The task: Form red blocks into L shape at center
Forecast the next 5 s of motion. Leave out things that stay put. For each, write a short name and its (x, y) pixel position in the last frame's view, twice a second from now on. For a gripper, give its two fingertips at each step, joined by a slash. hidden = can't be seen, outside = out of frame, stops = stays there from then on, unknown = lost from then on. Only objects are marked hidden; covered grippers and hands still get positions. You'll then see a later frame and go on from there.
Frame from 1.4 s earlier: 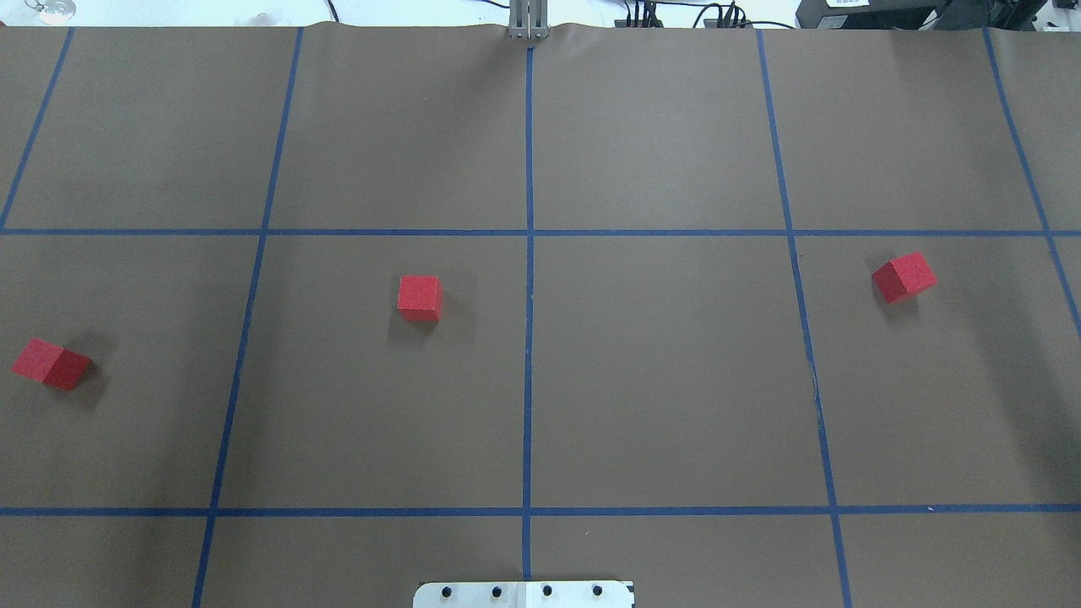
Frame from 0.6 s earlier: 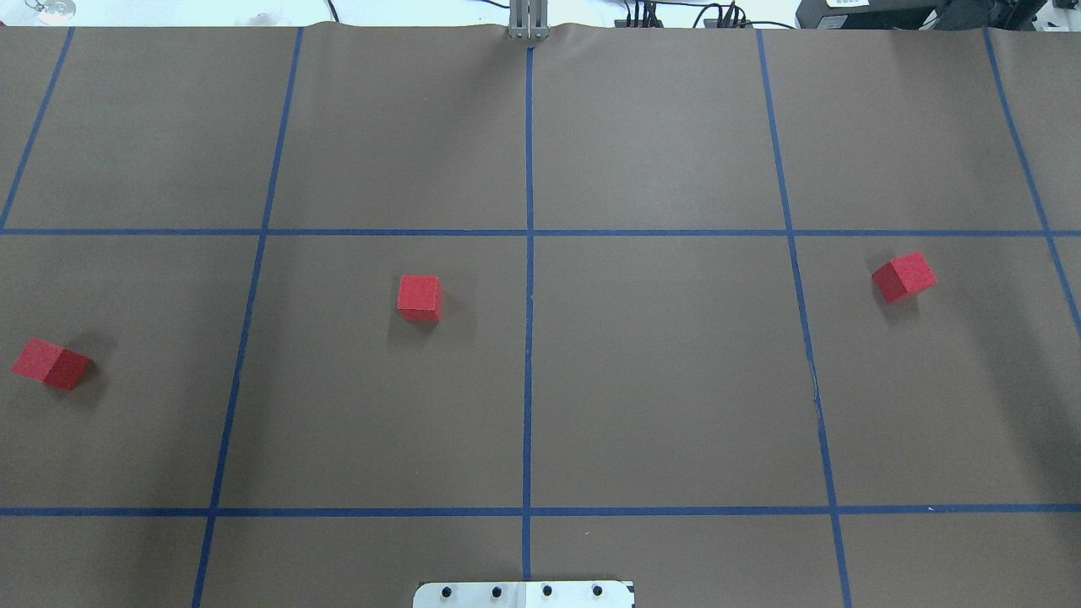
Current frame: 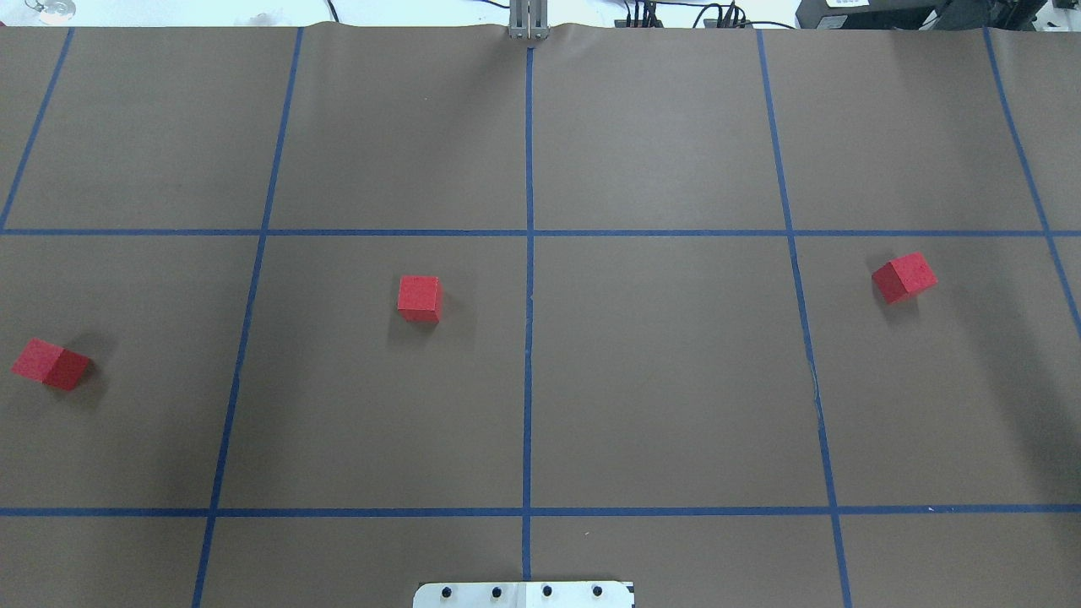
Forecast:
red block: (419, 299) (419, 299) (419, 299) (419, 299) (419, 299) (419, 299) (420, 298) (430, 292) (474, 273) (519, 257) (522, 259)
robot's left gripper: outside (28, 137)/(93, 145) (252, 197)/(321, 200) (345, 260)/(408, 261) (385, 286)/(446, 289) (387, 290)/(447, 293) (388, 300)/(444, 304) (414, 299)/(450, 301) (479, 272)/(515, 273) (506, 264)/(542, 264) (506, 266)/(541, 266)

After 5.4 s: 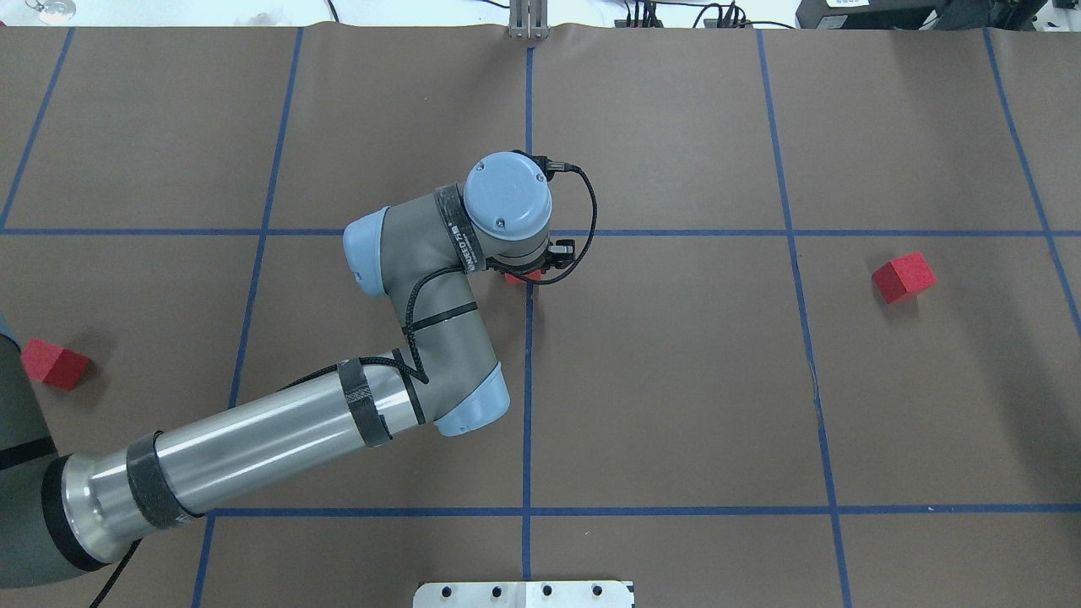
red block: (904, 277) (904, 277) (904, 277) (904, 277) (904, 277) (903, 277) (903, 277) (902, 277) (897, 269) (793, 265) (675, 292)
robot's left gripper: (507, 268)/(542, 268) (509, 272)/(544, 272) (508, 272)/(552, 273) (504, 262)/(564, 262) (458, 194)/(522, 189) (370, 148)/(434, 148) (361, 145)/(425, 146) (361, 144)/(425, 145) (351, 144)/(415, 144) (219, 145)/(281, 158) (92, 141)/(152, 159)
robot's right gripper: outside outside outside outside (968, 227)/(1028, 216) (909, 268)/(963, 249) (898, 285)/(950, 266) (888, 301)/(938, 282) (884, 286)/(914, 276) (795, 265)/(829, 259) (628, 327)/(664, 321)

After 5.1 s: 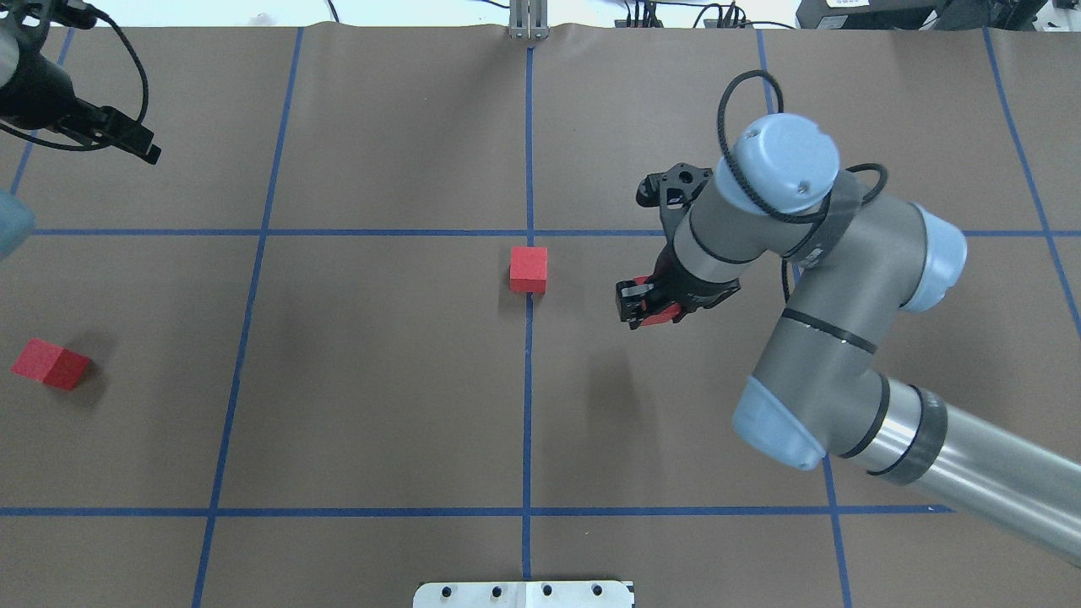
red block: (655, 301) (573, 329) (537, 336) (534, 316) (532, 309) stops
robot's left gripper: (79, 142)/(139, 160) (39, 147)/(99, 166) stops
robot's right gripper: (606, 340)/(643, 333) (530, 361)/(567, 355) (518, 352)/(554, 348) (519, 332)/(555, 330) (516, 323)/(551, 322) (513, 319)/(548, 317) (500, 314)/(561, 311) stops

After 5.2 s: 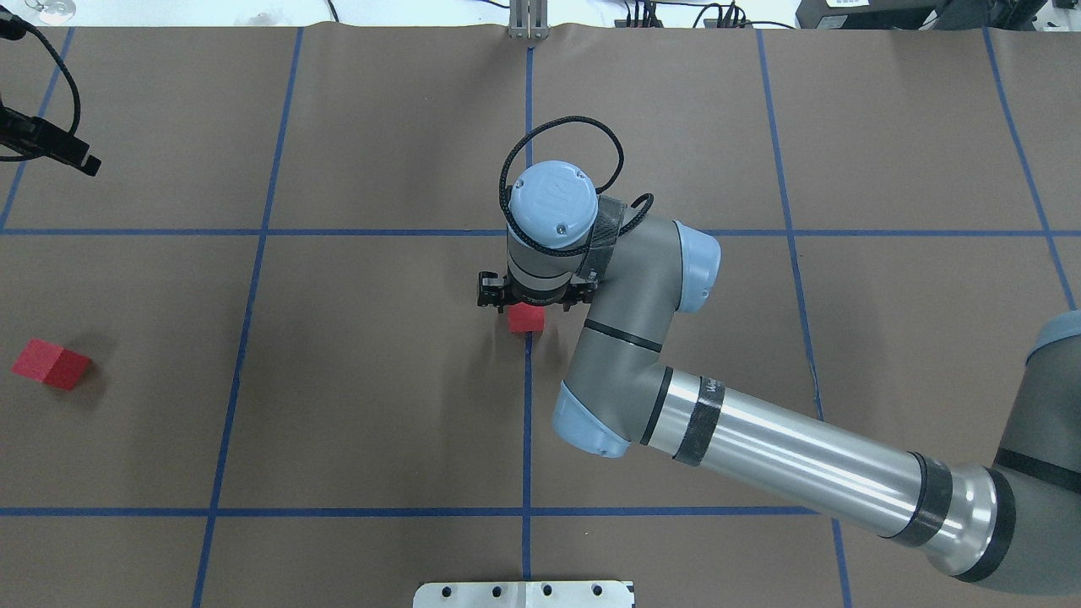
robot's left gripper: (38, 151)/(97, 170) (38, 151)/(97, 170) (38, 151)/(97, 170) (38, 151)/(97, 170) (18, 167)/(78, 185) outside/(28, 246) outside/(52, 315) (12, 337)/(71, 357) (16, 350)/(74, 370) (21, 355)/(72, 373) (47, 358)/(80, 369)
robot's right gripper: (506, 307)/(564, 305) (516, 309)/(554, 308) (516, 307)/(551, 307) (503, 305)/(564, 304) (514, 270)/(576, 271) (584, 204)/(646, 206) (642, 173)/(704, 175) (652, 170)/(714, 172) stops

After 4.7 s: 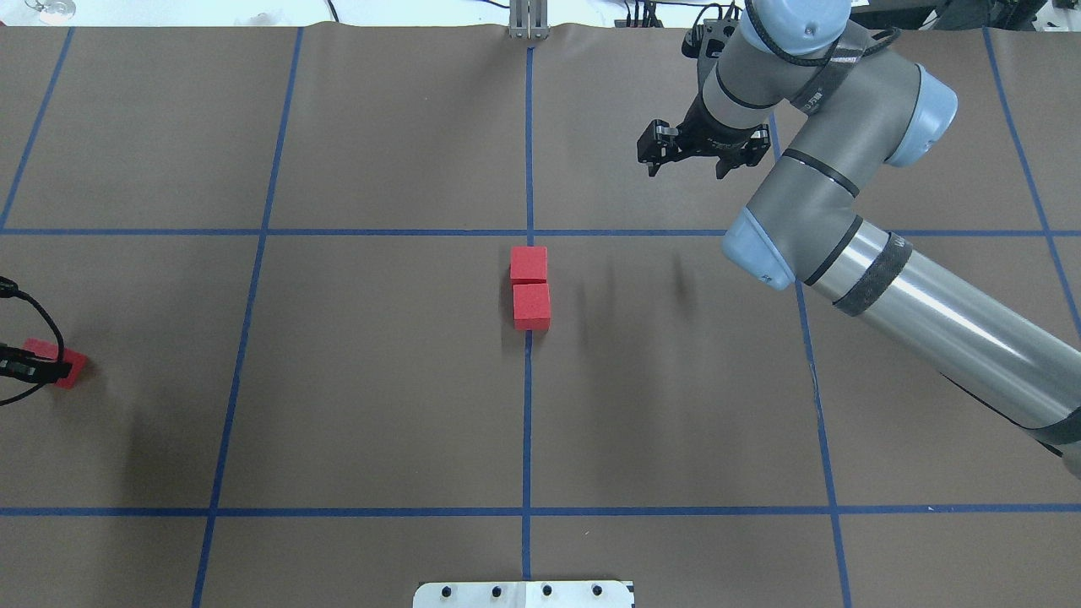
red block: (51, 361) (74, 355) (164, 306) (262, 253) (335, 239) (395, 242) (456, 245) (479, 256) (483, 265) stops
robot's left gripper: (32, 358)/(69, 371) (67, 343)/(100, 353) (157, 264)/(196, 262) (278, 246)/(313, 225) (371, 260)/(392, 229) (444, 249)/(454, 216) (473, 268)/(482, 237) (478, 282)/(487, 251) stops
robot's right gripper: (654, 172)/(716, 173) (662, 165)/(724, 167) (729, 167)/(791, 162) (807, 185)/(868, 172) (849, 214)/(908, 196) stops

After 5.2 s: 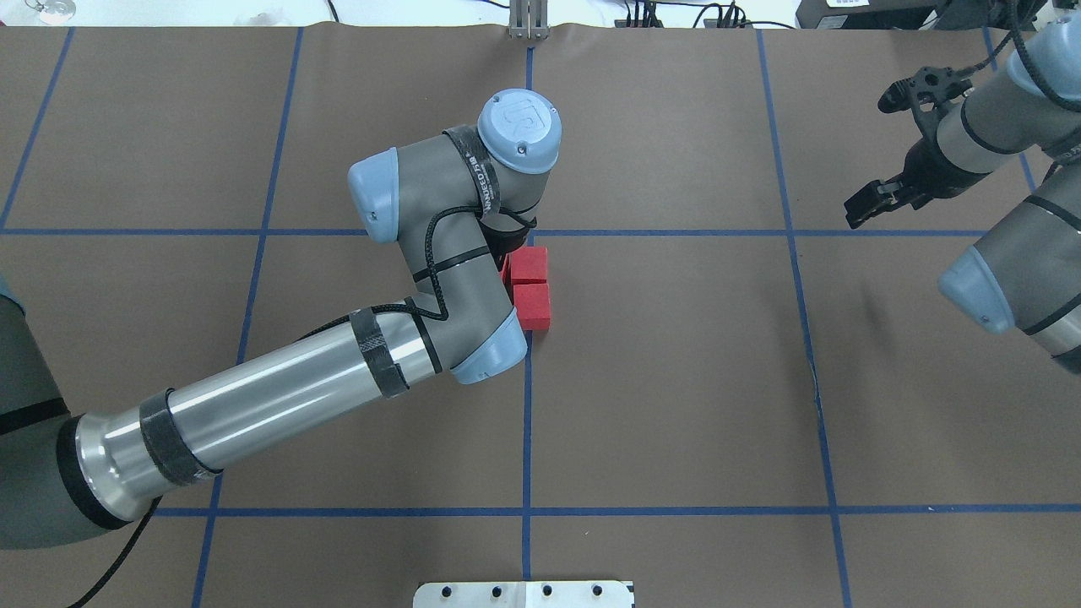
robot's left gripper: (486, 286)/(494, 254) (487, 287)/(496, 255) (489, 287)/(497, 256) (488, 286)/(496, 254) (488, 285)/(496, 253) (490, 284)/(499, 252) (491, 286)/(502, 247) (479, 282)/(493, 228) (430, 235)/(455, 182) (286, 154)/(341, 119) (94, 99)/(166, 88)
robot's right gripper: (853, 221)/(911, 203) (853, 222)/(912, 204) (854, 223)/(912, 204) (853, 222)/(911, 203) (854, 222)/(912, 204) (854, 222)/(912, 204) (853, 221)/(911, 203) (849, 218)/(908, 200) (852, 219)/(911, 201) (885, 202)/(947, 188) (993, 162)/(1060, 157)

